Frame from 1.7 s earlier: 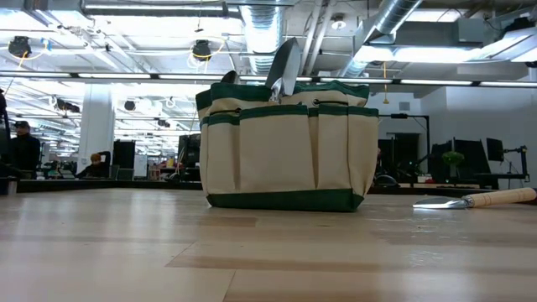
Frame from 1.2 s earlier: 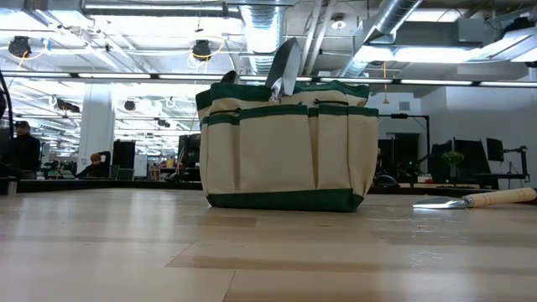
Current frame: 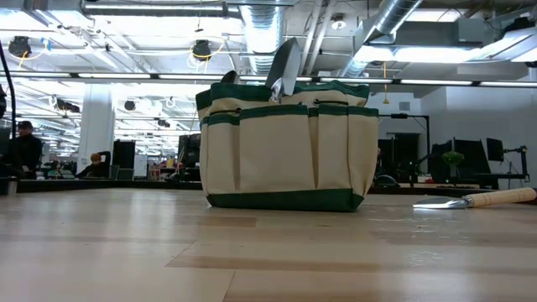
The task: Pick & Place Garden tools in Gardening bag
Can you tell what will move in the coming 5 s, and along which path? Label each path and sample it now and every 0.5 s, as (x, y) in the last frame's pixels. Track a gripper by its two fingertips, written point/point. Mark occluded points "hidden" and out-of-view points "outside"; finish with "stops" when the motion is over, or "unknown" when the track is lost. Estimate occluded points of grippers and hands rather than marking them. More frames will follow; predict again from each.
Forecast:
beige and green gardening bag: (287, 147) (287, 147) (287, 147) (287, 147) (287, 147) (287, 147) (293, 147) (301, 146) (308, 146) (312, 145) (322, 143)
wooden-handled garden tool: hidden hidden hidden (280, 25) (280, 58) (280, 90) (282, 103) (284, 111) (285, 117) hidden hidden
wide steel trowel: (275, 102) (275, 102) (275, 102) (275, 102) (275, 102) (275, 102) (284, 101) (295, 100) (304, 99) stops
robot's left gripper: outside outside outside outside outside outside outside outside (215, 9)/(215, 9) (211, 22)/(211, 22) (207, 25)/(207, 25)
robot's right gripper: outside outside outside (281, 1)/(281, 1) (262, 24)/(262, 24) (270, 46)/(270, 46) (277, 67)/(277, 67) (276, 63)/(276, 63) (285, 84)/(285, 84) (290, 103)/(290, 103) (298, 86)/(298, 86)

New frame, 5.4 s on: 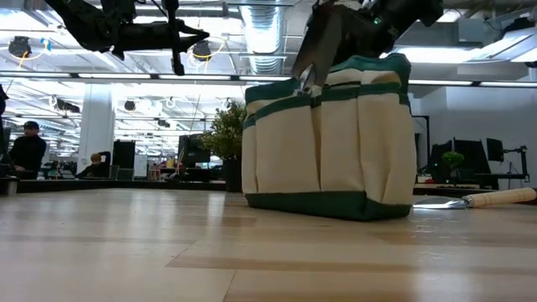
beige and green gardening bag: (330, 142) (334, 144) (359, 141) (369, 140) (376, 138) (379, 138) (379, 138) (361, 141) (332, 145) (297, 148) (290, 148)
wide steel trowel: (303, 92) (317, 92) (324, 91) (330, 90) (333, 89) (335, 89) (335, 89) (325, 93) (310, 100) (294, 107) (291, 109)
robot's left gripper: (205, 26)/(205, 25) (200, 29)/(200, 28) (198, 30)/(198, 30) (198, 30)/(198, 30) (198, 30)/(198, 30) (198, 30)/(198, 30) (193, 33)/(193, 32) (188, 35)/(188, 35) stops
robot's right gripper: (303, 103)/(303, 103) (310, 98)/(310, 98) (334, 107)/(334, 107) (344, 111)/(347, 112) (352, 88)/(358, 96) (374, 60)/(382, 73) (505, 62)/(508, 80) (483, 140)/(486, 146) (387, 156)/(389, 156) (358, 160)/(359, 157) (406, 113)/(403, 118)

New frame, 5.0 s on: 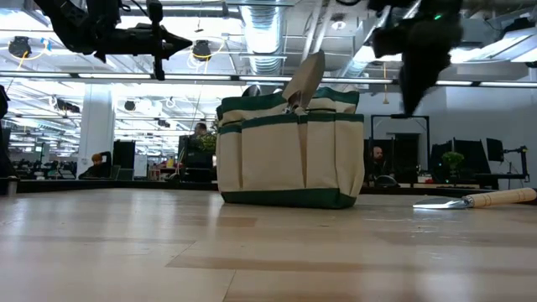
wooden-handled trowel: (475, 200) (475, 200) (475, 200) (477, 200) (473, 175) (439, 116) (387, 45) (351, 7) (340, 18) (331, 33) (318, 48)
robot's right gripper: (406, 113)/(403, 118) (471, 158)/(458, 164) (479, 196)/(463, 194) (468, 209)/(464, 208) (459, 186)/(459, 186) (399, 92)/(401, 94) outside outside outside/(347, 1) (323, 24)/(328, 26) (311, 35)/(316, 38)

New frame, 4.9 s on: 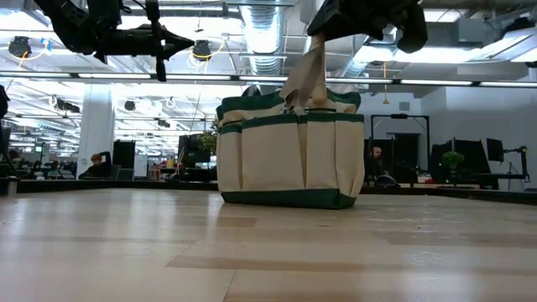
wooden-handled trowel: (317, 45) (321, 59) (322, 66) (320, 68) (320, 73) (310, 76) (299, 80) (289, 82) stops
wide steel trowel: (289, 107) (295, 112) (301, 114) (304, 113) stops
robot's right gripper: (313, 32)/(318, 35) (312, 48)/(316, 50) (320, 48)/(325, 50) (310, 60)/(314, 62) (311, 64)/(315, 65) (314, 59)/(319, 61) (308, 61)/(316, 64) (303, 48)/(323, 56) outside/(289, 8) (255, 23)/(262, 37) (242, 44)/(246, 49)

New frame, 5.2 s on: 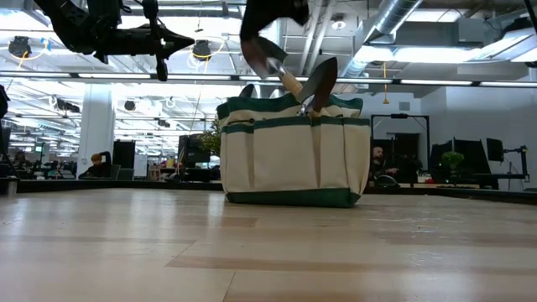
wooden-handled trowel: (287, 80) (294, 65) (305, 64) (317, 69) (331, 80) (328, 97) (326, 108) (323, 110) stops
robot's right gripper: (244, 37)/(244, 37) (252, 13)/(252, 13) outside (301, 7)/(301, 7) (327, 27)/(327, 27) (331, 54)/(331, 54) (319, 64)/(319, 64) (295, 48)/(307, 49) outside/(326, 3) outside/(527, 45) outside

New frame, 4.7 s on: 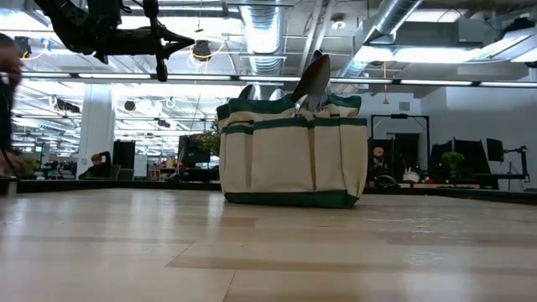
green pruning shears: hidden hidden hidden hidden hidden (500, 195) (467, 201) (459, 202) stops
robot's right gripper: outside outside outside outside outside outside (431, 163)/(504, 199) outside/(386, 25) (470, 32)/(390, 59) (460, 195)/(389, 187) (471, 190)/(394, 184)

